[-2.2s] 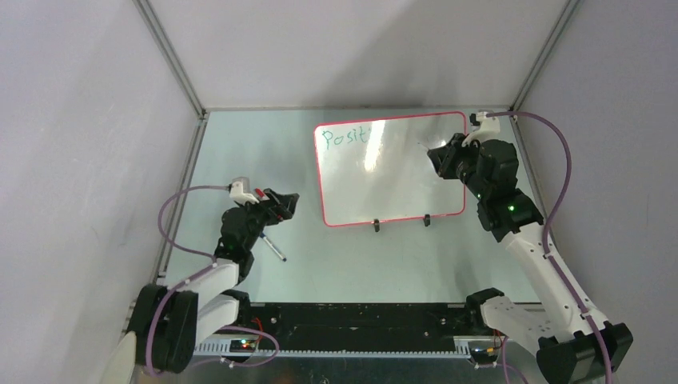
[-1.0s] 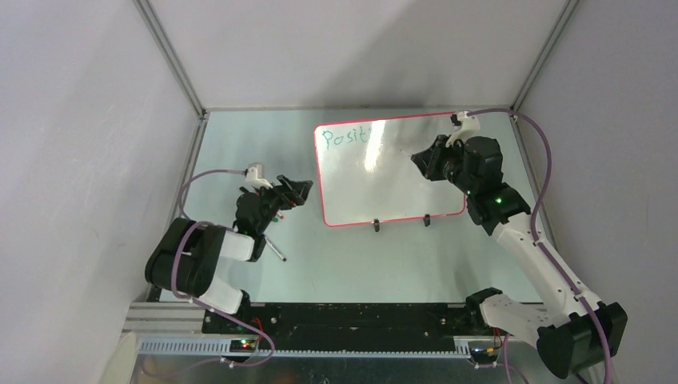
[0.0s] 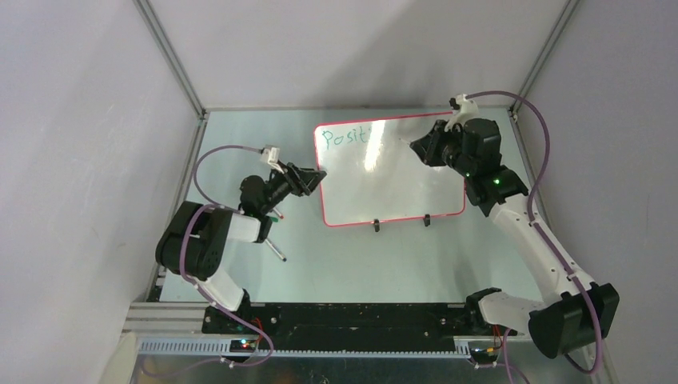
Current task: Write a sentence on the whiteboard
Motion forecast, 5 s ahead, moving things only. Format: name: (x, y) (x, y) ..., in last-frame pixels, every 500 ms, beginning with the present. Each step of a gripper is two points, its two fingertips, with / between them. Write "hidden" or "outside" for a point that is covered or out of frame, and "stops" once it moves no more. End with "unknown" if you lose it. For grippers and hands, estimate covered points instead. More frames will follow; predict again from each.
green marker pen: (413, 145) (401, 139) (395, 133) stops
robot's right gripper: (413, 144)/(415, 144) (400, 137)/(402, 136) (392, 136)/(394, 135) (394, 132)/(396, 132) (391, 131)/(393, 130) (391, 131)/(392, 130) (392, 130)/(394, 130) (391, 130)/(393, 130) (395, 126)/(397, 126) (393, 132)/(395, 131) (392, 134)/(394, 133)

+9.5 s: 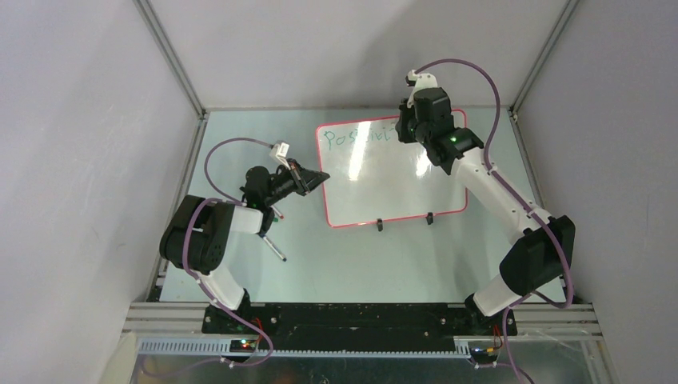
robot's right gripper: (400, 126)/(402, 126) (400, 127)/(402, 127) (402, 138)/(404, 137) (403, 139)/(405, 139) (405, 137)/(407, 137) (413, 126)/(415, 125) (408, 131)/(410, 130) stops

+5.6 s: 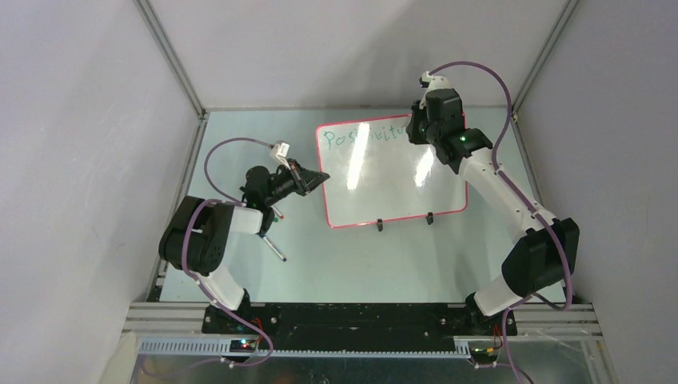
green marker pen: (412, 121) (411, 127) (410, 133) (407, 142) (403, 151) (398, 157) (391, 158) (384, 158) (373, 151) (367, 152) (361, 153)
robot's left gripper: (327, 175)/(327, 175) (327, 175)/(327, 175) (327, 175)/(327, 175) (327, 175)/(327, 175) (324, 176)/(328, 177) (314, 184)/(330, 186) (316, 185)/(334, 189) (321, 183)/(335, 186) (326, 186)/(333, 188) stops
robot's right gripper: (410, 129)/(412, 129) (411, 132)/(413, 132) (410, 143)/(412, 143) (406, 143)/(408, 143) (409, 146)/(411, 145) (398, 155)/(400, 154) (391, 156)/(393, 155) (383, 158)/(385, 157) (371, 151)/(373, 151) (367, 160)/(369, 159) (364, 159)/(366, 158)

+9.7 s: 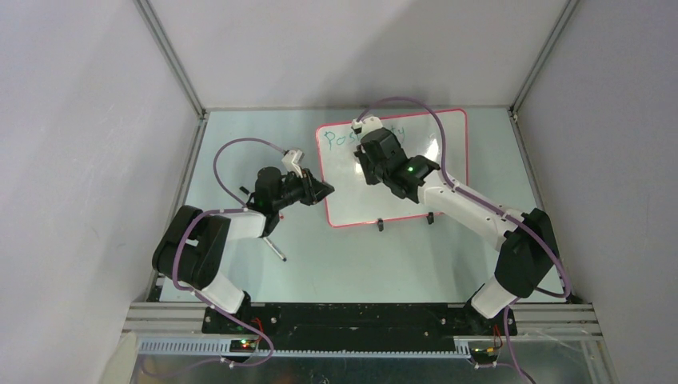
green marker pen: (358, 157) (369, 155) (372, 152) (369, 152) (368, 152) (368, 152) (368, 154) (368, 157) (368, 159) (368, 157) (369, 153)

